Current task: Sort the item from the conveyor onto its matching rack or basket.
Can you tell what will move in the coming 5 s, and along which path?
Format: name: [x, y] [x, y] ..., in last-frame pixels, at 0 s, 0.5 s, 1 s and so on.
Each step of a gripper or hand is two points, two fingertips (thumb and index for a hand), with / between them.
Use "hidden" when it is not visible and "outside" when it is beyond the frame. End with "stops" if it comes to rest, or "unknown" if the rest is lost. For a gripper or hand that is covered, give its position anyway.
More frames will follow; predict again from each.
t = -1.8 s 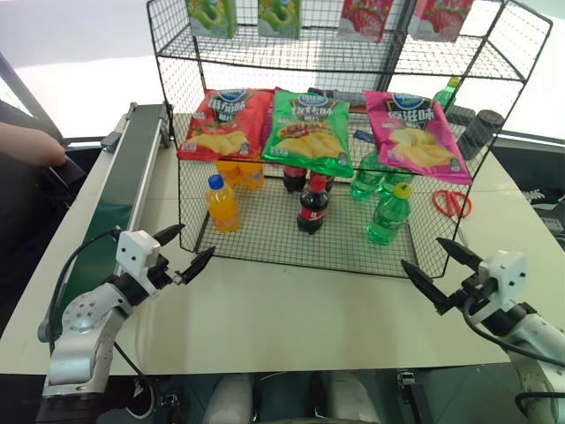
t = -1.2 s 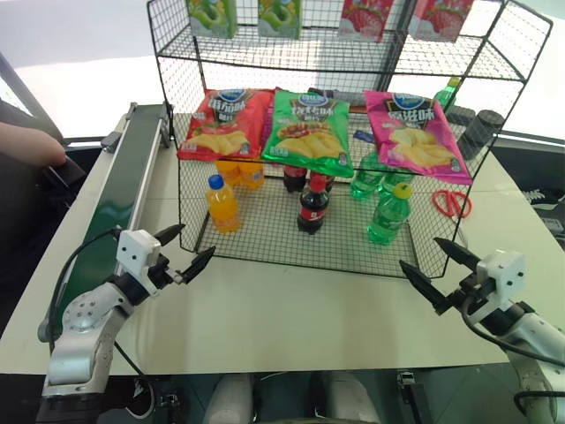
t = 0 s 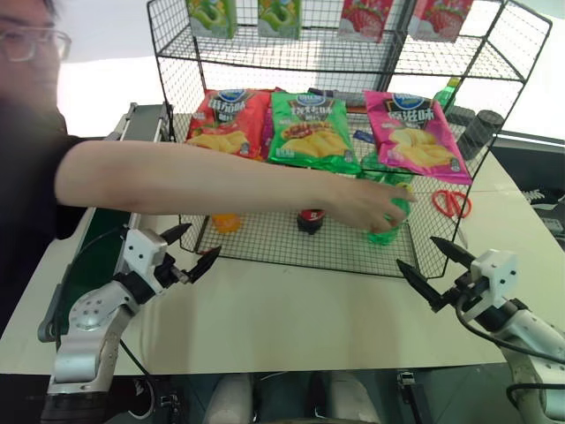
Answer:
green soda bottle with yellow cap: [389, 215] [356, 217] [93, 123] [95, 90] [128, 92] [123, 103] [116, 117] [109, 133] [101, 151] [91, 170] [79, 193]
left gripper: [192, 223]/[221, 246] [193, 222]/[222, 245] [194, 221]/[224, 244] [167, 218]/[199, 235] [108, 221]/[148, 223] [73, 222]/[118, 215] [71, 226]/[116, 218] [70, 230]/[115, 221] [68, 233]/[112, 222] [61, 242]/[106, 230] [57, 246]/[101, 235]
right gripper: [396, 259]/[430, 237] [392, 255]/[425, 233] [386, 253]/[420, 229] [371, 248]/[403, 223] [344, 246]/[373, 218] [310, 259]/[336, 228] [287, 276]/[310, 241] [279, 283]/[300, 246] [276, 284]/[296, 246] [274, 283]/[294, 245] [273, 282]/[292, 244]
human hand on the left: [402, 187]/[417, 199] [372, 179]/[385, 181] [88, 72]/[103, 78] [82, 53]/[95, 50] [69, 63]/[79, 51] outside outside outside outside outside outside
human hand on the right: outside outside [49, 232]/[64, 228] [52, 231]/[62, 231] [35, 229]/[50, 235] outside outside outside outside outside outside

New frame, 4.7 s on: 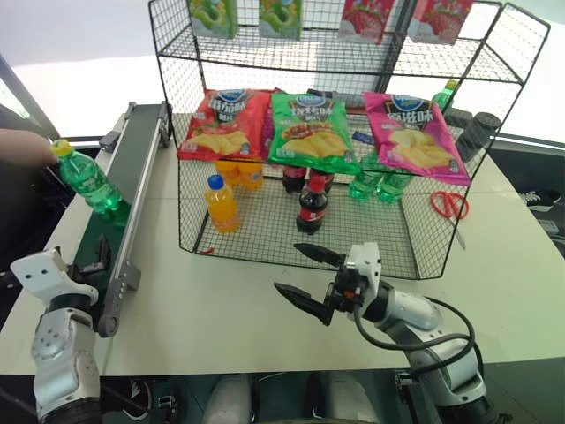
green soda bottle with yellow cap: [87, 178] [74, 203] [61, 228] [83, 235] [213, 237] [297, 242] [309, 236] [321, 230] [349, 222] [392, 219] [391, 217]
left gripper: [58, 246]/[102, 234] [56, 246]/[101, 235] [54, 246]/[99, 234] [79, 247]/[115, 238] [209, 242]/[228, 258] [289, 242]/[300, 273] [283, 244]/[295, 278] [277, 247]/[290, 283] [271, 249]/[287, 285] [282, 241]/[298, 281] [285, 241]/[300, 281]
right gripper: [274, 283]/[293, 245] [272, 281]/[291, 243] [272, 282]/[291, 244] [272, 280]/[291, 242] [275, 274]/[295, 240] [280, 269]/[302, 238] [291, 256]/[315, 230] [303, 244]/[328, 223] [332, 229]/[361, 216] [374, 219]/[408, 216] [371, 216]/[409, 214]

